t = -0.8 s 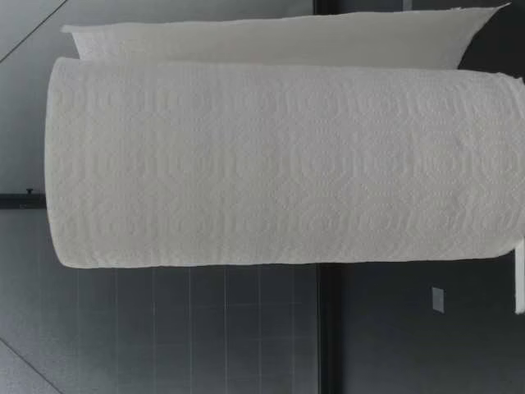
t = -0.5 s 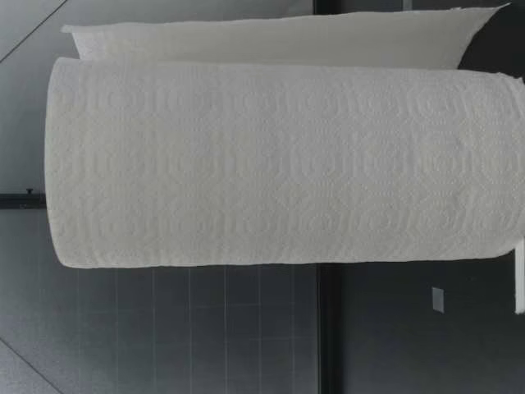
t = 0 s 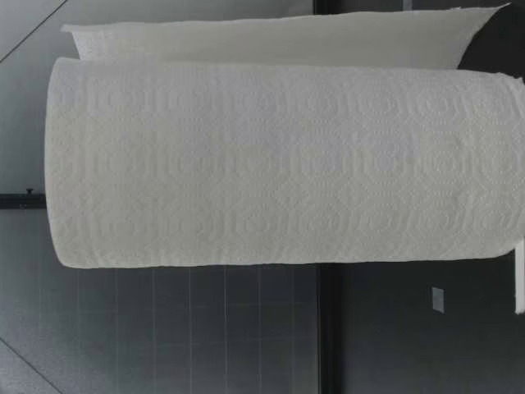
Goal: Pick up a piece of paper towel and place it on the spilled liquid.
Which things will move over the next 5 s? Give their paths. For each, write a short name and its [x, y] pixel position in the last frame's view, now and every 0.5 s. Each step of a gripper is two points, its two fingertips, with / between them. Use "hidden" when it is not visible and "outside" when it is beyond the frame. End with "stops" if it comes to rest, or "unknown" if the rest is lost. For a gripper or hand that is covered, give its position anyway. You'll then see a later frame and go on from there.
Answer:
white paper towel sheet: [281, 54] [281, 54] [281, 54] [281, 54] [281, 54] [280, 53] [279, 52] [277, 51] [277, 41] [288, 21] [326, 8]
left gripper: outside [25, 195]/[39, 197] [34, 194]/[48, 197] [43, 192]/[57, 198] [47, 192]/[61, 198] [47, 192]/[61, 198] [48, 192]/[62, 198] [48, 191]/[63, 198] [48, 191]/[63, 197] [50, 194]/[64, 200] [51, 195]/[65, 201]
right gripper: outside outside outside [216, 41]/[235, 35] [223, 49]/[241, 44] [232, 61]/[247, 56] [237, 72]/[252, 67] [243, 82]/[257, 78] [253, 72]/[263, 69] [279, 24]/[288, 20] outside

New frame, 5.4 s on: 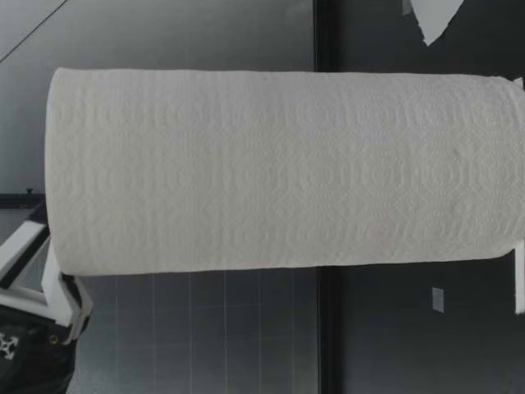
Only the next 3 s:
white paper towel sheet: [361, 0] [339, 1] [336, 4] [336, 19] [336, 34] [351, 38] [362, 35]
right gripper: outside outside outside outside [329, 32]/[337, 27] [325, 26]/[337, 19] [290, 28]/[307, 20]

